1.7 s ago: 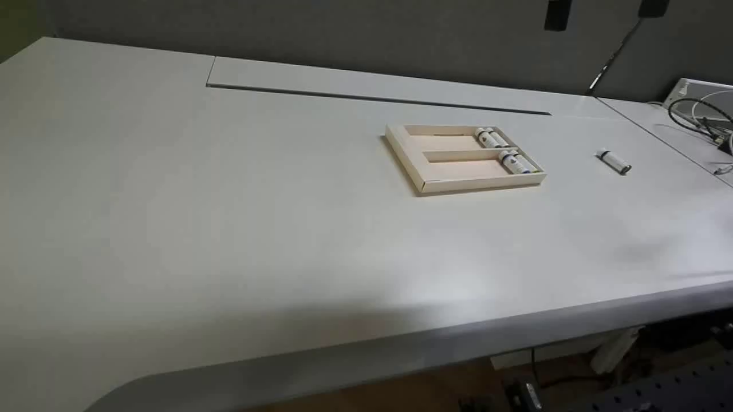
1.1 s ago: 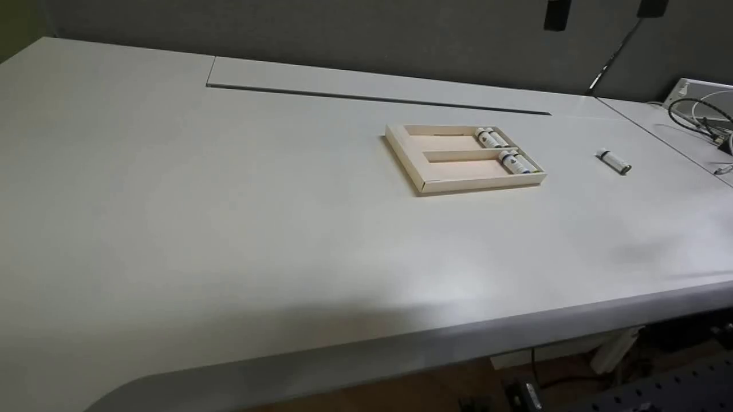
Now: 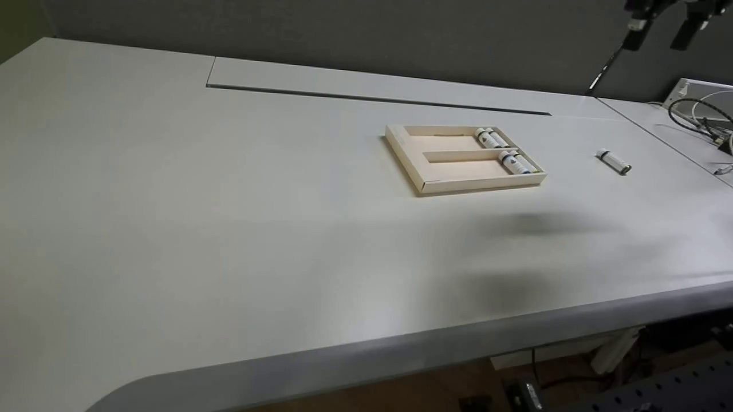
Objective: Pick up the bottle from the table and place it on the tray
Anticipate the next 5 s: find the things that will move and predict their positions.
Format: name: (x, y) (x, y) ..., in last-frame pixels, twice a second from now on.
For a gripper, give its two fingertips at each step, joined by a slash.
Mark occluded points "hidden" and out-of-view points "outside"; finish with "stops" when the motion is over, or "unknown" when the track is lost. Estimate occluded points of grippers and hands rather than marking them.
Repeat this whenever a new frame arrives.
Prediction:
gripper: (676, 47)/(633, 48) (700, 52)/(654, 52) (706, 55)/(660, 54) outside/(701, 52) (728, 72)/(689, 75) (727, 69)/(689, 72) (691, 101)/(660, 101) (656, 146)/(630, 147) (638, 158)/(619, 159) (626, 160)/(619, 161) (628, 156)/(628, 156)

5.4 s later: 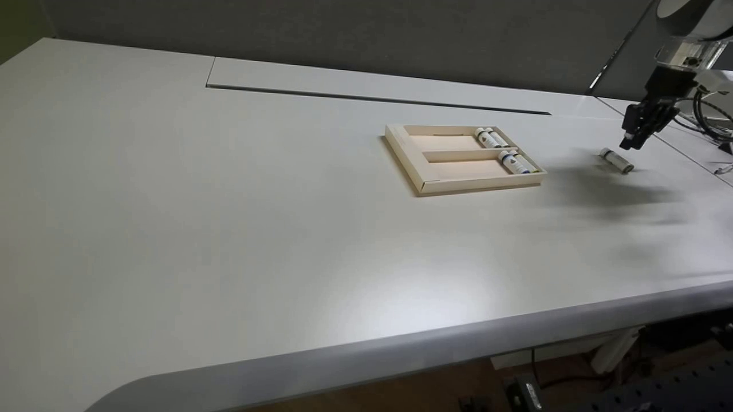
small white bottle: (616, 160) (616, 160) (619, 160) (607, 143) (575, 121) (544, 121) (541, 122) (530, 124) (510, 131) (496, 137) (486, 137)
gripper: (634, 148)/(626, 148) (641, 158)/(621, 159) (629, 165)/(621, 166) (621, 152)/(614, 153) (586, 126)/(579, 126) (548, 125)/(541, 125) (553, 128)/(546, 128) (544, 129)/(537, 129) (520, 134)/(513, 134) (501, 143)/(495, 143) (495, 141)/(489, 142)

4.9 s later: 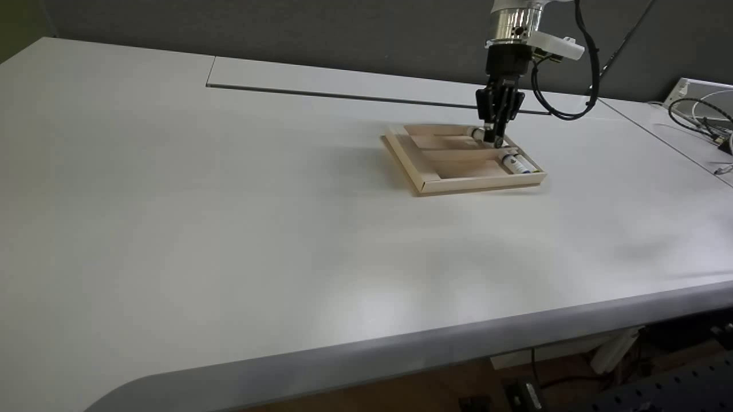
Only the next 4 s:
gripper: (496, 141)/(489, 142) (490, 140)/(484, 141) (488, 140)/(478, 141) (490, 127)/(475, 128) (476, 127)/(474, 127) (470, 141)/(470, 141) (473, 138)/(473, 138) (477, 134)/(477, 134) (486, 111)/(486, 111)

